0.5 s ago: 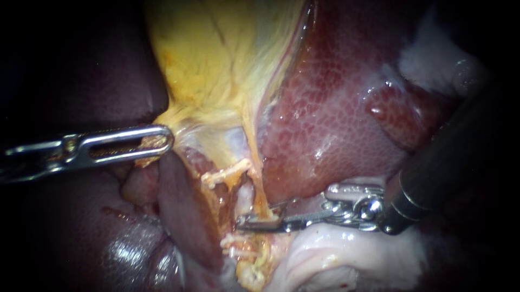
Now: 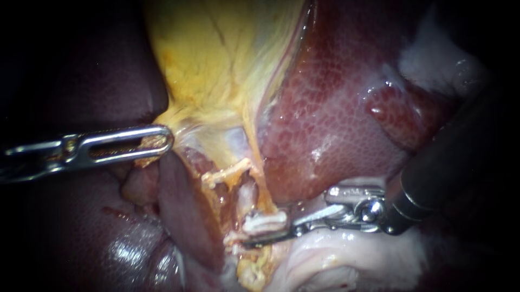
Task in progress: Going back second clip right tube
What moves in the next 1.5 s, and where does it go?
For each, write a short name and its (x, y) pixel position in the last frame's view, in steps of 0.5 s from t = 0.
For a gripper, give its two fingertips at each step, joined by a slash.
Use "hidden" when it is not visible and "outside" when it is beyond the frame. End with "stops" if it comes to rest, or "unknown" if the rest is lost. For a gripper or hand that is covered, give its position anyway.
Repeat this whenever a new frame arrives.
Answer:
yellow gallbladder with tubes: (228, 79) (228, 79) (239, 81) (249, 83)
left gripper: (171, 137)/(170, 143) (171, 138)/(169, 144) (203, 147)/(200, 154) (235, 156)/(232, 164)
right gripper: (249, 211)/(243, 245) (281, 193)/(276, 231) (301, 168)/(300, 211) (322, 144)/(323, 191)

